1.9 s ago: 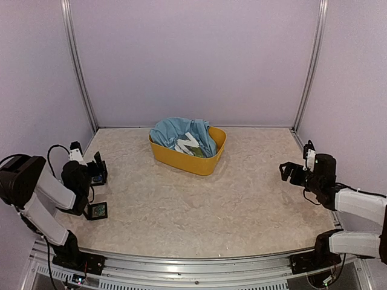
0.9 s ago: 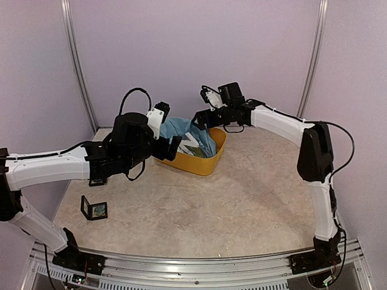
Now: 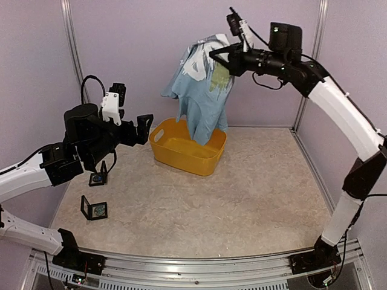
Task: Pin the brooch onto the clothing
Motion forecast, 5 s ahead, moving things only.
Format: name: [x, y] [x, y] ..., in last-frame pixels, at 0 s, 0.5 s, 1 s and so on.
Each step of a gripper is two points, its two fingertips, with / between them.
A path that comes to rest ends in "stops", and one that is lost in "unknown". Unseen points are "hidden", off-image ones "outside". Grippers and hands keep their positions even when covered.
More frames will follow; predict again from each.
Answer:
light blue printed T-shirt: [202, 88] [252, 169] [255, 196] [254, 199] [254, 199] [254, 199] [254, 199] [254, 199] [242, 198] [211, 180] [225, 172]
yellow plastic basket: [187, 149] [187, 149] [187, 149] [185, 144] [156, 138] [105, 144] [87, 147] stops
robot's left gripper: [125, 112]/[152, 117] [135, 121]/[162, 128] [196, 148]/[207, 172] [206, 156]/[209, 166] [189, 135]/[189, 136] [121, 115]/[122, 115] [104, 119]/[112, 118] [103, 64]/[127, 66] [114, 98]/[142, 102] [108, 120]/[134, 121] [138, 134]/[163, 141]
robot's right gripper: [210, 55]/[211, 55] [249, 111]/[251, 110] [256, 163]/[278, 156] [253, 167]/[274, 160] [252, 167]/[273, 160] [251, 165]/[272, 159] [249, 165]/[270, 161] [248, 166]/[265, 161] [237, 210]/[253, 200] [184, 180]/[185, 180] [254, 166]/[269, 165]

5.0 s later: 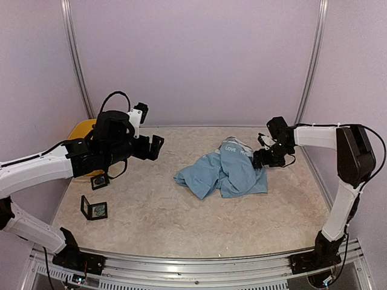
light blue printed T-shirt: [225, 172] [225, 172] [224, 168] [223, 157] [217, 133] [206, 160] [209, 96] [209, 155] [205, 164] [201, 170] [200, 170]
robot's left gripper: [138, 134]/[163, 141] [199, 173]/[212, 191] [199, 185]/[208, 199] [174, 158]/[174, 158] [112, 70]/[113, 70] [102, 73]/[102, 73] [124, 63]/[125, 63] [144, 129]/[145, 129] [163, 147]/[163, 147] stops
robot's right gripper: [254, 166]/[269, 165] [256, 180]/[266, 178] [235, 187]/[250, 184] [241, 139]/[242, 139] [315, 49]/[315, 49] [293, 69]/[294, 69] [275, 52]/[275, 52] [266, 107]/[266, 107] [241, 111]/[254, 111] [246, 158]/[262, 154] [237, 184]/[239, 183]

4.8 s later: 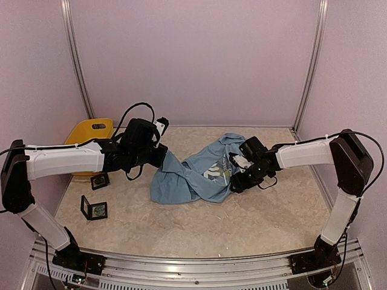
light blue printed T-shirt: [200, 173] [200, 163] [199, 158] [193, 166] [192, 169] [192, 169] [211, 156] [210, 154] [202, 157] [203, 83] [206, 121]
robot's left gripper: [161, 149]/[162, 149] [153, 140]/[153, 140] [142, 121]/[142, 121] [148, 134]/[148, 134] [150, 138]/[150, 138] [150, 138]/[150, 138] [138, 136]/[138, 136] [87, 60]/[87, 60] [129, 63]/[130, 63] [128, 31]/[128, 31] [135, 74]/[135, 75]
robot's right gripper: [232, 188]/[244, 183] [241, 165]/[241, 164] [239, 118]/[239, 118] [243, 146]/[249, 143] [217, 175]/[224, 169] [220, 168]/[220, 168] [274, 131]/[275, 131] [337, 51]/[337, 51] [284, 73]/[284, 73] [281, 32]/[282, 32] [288, 88]/[288, 88]

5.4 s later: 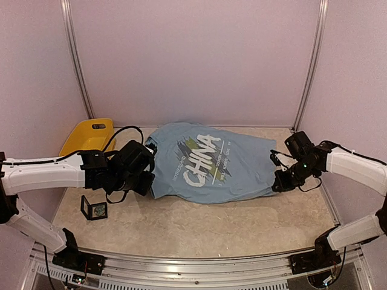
light blue printed T-shirt: [209, 164] [209, 178] [210, 187] [210, 188] [216, 185] [224, 180] [224, 180] [224, 181] stops
robot's left gripper: [146, 178]/[147, 178] [151, 215]/[151, 216] [150, 230]/[162, 243] [141, 162]/[148, 164] [142, 187]/[148, 189] [156, 190]/[162, 191] [158, 194]/[164, 196] [160, 195]/[166, 197] [159, 193]/[166, 195] [162, 193]/[171, 197] [167, 214]/[175, 218]
robot's right gripper: [274, 188]/[274, 188] [284, 214]/[284, 214] [281, 209]/[298, 208] [280, 179]/[280, 179] [284, 167]/[284, 167] [246, 153]/[247, 153] [223, 224]/[230, 219] [218, 232]/[218, 232] [231, 241]/[231, 241] [246, 180]/[248, 179] [263, 180]/[264, 180]

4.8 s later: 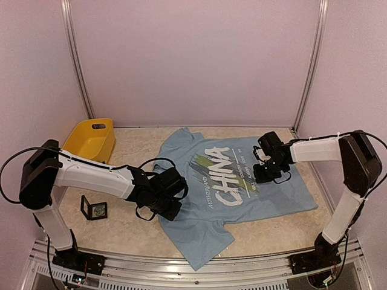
black hinged case with blue brooch: hidden [100, 179] [100, 179] [100, 179] [101, 179] [103, 179] [110, 178] hidden hidden hidden [205, 192]
robot's left gripper: [169, 209]/[177, 213] [148, 194]/[164, 198] [99, 169]/[117, 163] [99, 174]/[111, 169] [103, 174]/[111, 172] [107, 174]/[109, 173] [120, 171]/[122, 171] [168, 163]/[170, 164] [208, 189]/[210, 191] [208, 188]/[221, 197] [171, 144]/[192, 147]
robot's right gripper: [258, 179]/[259, 179] [260, 174]/[265, 174] [254, 163]/[262, 163] [251, 168]/[259, 167] [251, 169]/[259, 168] [251, 171]/[259, 169] [250, 169]/[259, 168] [250, 169]/[259, 168] [250, 168]/[259, 167] [248, 170]/[257, 169] [215, 182]/[234, 179]

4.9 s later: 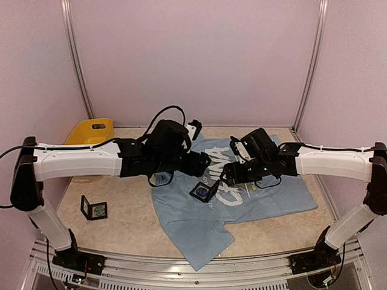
robot's left gripper: [190, 155]/[210, 162] [160, 158]/[180, 159] [161, 161]/[181, 163] [161, 161]/[181, 164] [163, 163]/[182, 166] [177, 168]/[194, 175] [185, 185]/[201, 196] [192, 188]/[206, 199] [195, 191]/[207, 202] stops
robot's right gripper: [221, 178]/[238, 175] [206, 186]/[227, 182] [206, 193]/[224, 188] [211, 190]/[226, 185] [214, 188]/[222, 185] [213, 186]/[216, 185] [212, 185]/[214, 184] stops

